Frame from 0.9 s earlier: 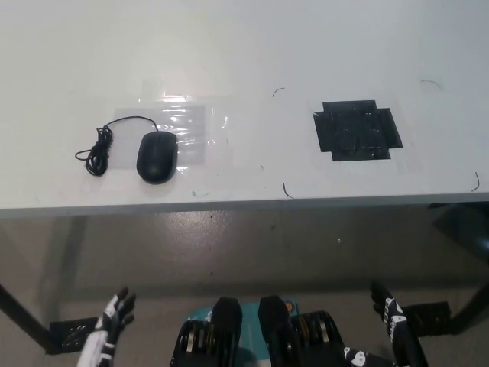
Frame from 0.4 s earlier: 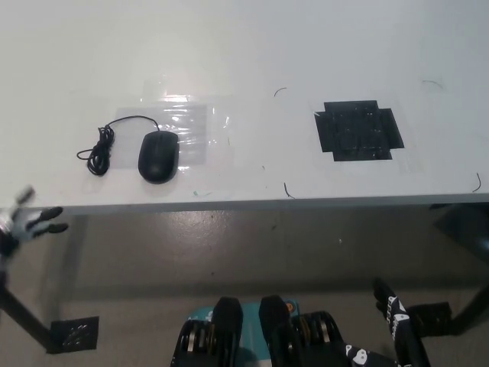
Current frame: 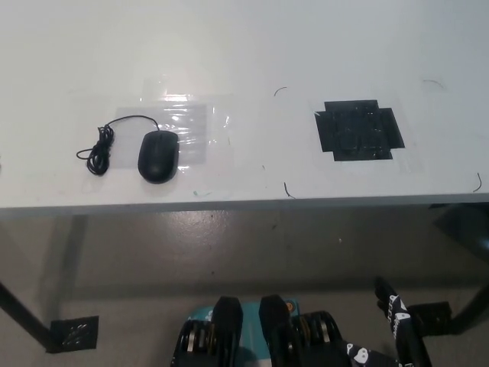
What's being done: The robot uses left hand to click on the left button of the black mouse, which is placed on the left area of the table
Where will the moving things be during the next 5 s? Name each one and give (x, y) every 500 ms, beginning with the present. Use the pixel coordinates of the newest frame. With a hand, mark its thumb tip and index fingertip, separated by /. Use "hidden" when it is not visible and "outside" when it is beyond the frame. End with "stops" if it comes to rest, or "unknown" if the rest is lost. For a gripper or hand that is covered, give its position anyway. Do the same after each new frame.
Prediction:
left robot hand: outside (93, 0)/(124, 5) (129, 9)/(136, 35) (149, 34)/(134, 70) (164, 61)/(138, 92) (177, 95)/(150, 126) (171, 106)/(142, 138) (174, 107)/(143, 138) (178, 111)/(147, 140) (182, 110)/(151, 138) (172, 43)/(159, 66)
right robot hand: (336, 346)/(378, 278) (337, 348)/(378, 280) (342, 345)/(383, 281) (347, 342)/(388, 279) (349, 341)/(392, 277) (350, 339)/(393, 275) (350, 339)/(392, 274) (350, 339)/(392, 274) (348, 339)/(390, 273) (346, 339)/(388, 273) (346, 343)/(387, 277)

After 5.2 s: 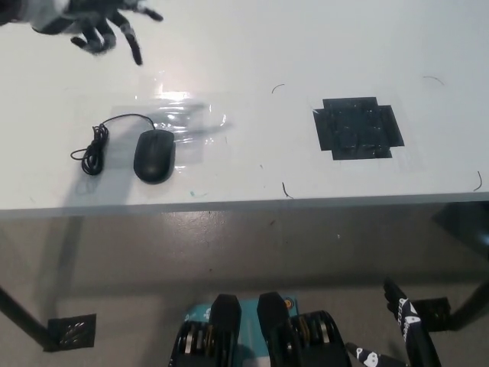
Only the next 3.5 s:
left robot hand: (165, 0)/(162, 19) (171, 130)/(176, 147) (185, 286)/(189, 300) (161, 319)/(169, 329) (129, 315)/(137, 323) (114, 308)/(124, 316) (116, 309)/(125, 317) (118, 316)/(125, 324)
right robot hand: (347, 345)/(387, 279) (340, 352)/(386, 289) (337, 358)/(383, 294) (333, 364)/(379, 298) (327, 363)/(373, 298) (323, 360)/(368, 295) (322, 357)/(365, 292) (319, 356)/(362, 291)

